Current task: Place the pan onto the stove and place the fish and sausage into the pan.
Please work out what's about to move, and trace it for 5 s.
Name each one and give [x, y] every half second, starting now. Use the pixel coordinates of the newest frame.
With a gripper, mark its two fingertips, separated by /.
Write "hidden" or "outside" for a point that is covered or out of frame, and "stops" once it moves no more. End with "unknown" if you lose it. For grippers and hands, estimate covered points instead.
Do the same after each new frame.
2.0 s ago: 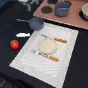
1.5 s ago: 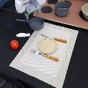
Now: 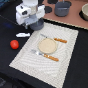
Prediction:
gray frying pan: [35, 24] [35, 24] [35, 24] [37, 25] [38, 19] [40, 13] [42, 7] [43, 3] [44, 3] [45, 5] [46, 6]
gripper: [27, 27]/[36, 23] [27, 28]/[36, 24] [29, 27]/[33, 26] [31, 26]/[32, 26] [32, 20]/[32, 20] [34, 14]/[34, 14] [37, 6]/[37, 6] [39, 4]/[39, 4] [40, 4]/[40, 4] [42, 6]/[42, 6] [42, 9]/[42, 8]

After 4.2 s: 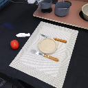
gray frying pan: [44, 3] [46, 5] [46, 6] stops
gripper: [40, 5]/[41, 5] [42, 7]/[42, 7] [42, 8]/[42, 8] [42, 4]/[45, 2] [36, 7]/[45, 3] [31, 13]/[41, 8] [25, 21]/[34, 16] [21, 29]/[29, 23] [22, 33]/[26, 25] [23, 36]/[26, 28] [23, 37]/[26, 29]

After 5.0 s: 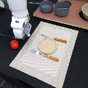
white toy fish: [23, 35] [24, 34] [25, 32] [29, 17] [36, 2] [41, 0] [46, 0] [48, 2] [47, 4] [47, 5] [47, 7]
gripper: [23, 37]/[26, 29] [24, 36]/[25, 33] [26, 33]/[27, 30] [31, 17]/[31, 15] [38, 1]/outside outside outside [50, 1]/outside [51, 0]/outside outside outside

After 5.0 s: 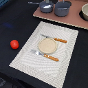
gripper: outside [43, 8]/[44, 1] [35, 17]/[38, 10] [26, 26]/[34, 18] [19, 32]/[31, 27] [11, 42]/[24, 38] [7, 47]/[21, 43] [6, 49]/[19, 45] [8, 48]/[21, 44] [8, 47]/[21, 44] [11, 47]/[19, 44]

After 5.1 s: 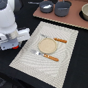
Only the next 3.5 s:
red toy sausage: [14, 44] [23, 38] [30, 23] [37, 13] [41, 6] [45, 1] [45, 1] [44, 5]
gripper: [11, 46]/[19, 44] [20, 40]/[26, 37] [27, 24]/[34, 21] [34, 14]/[40, 11] [40, 6]/[44, 3] [43, 0]/outside [44, 0]/outside [43, 1]/outside

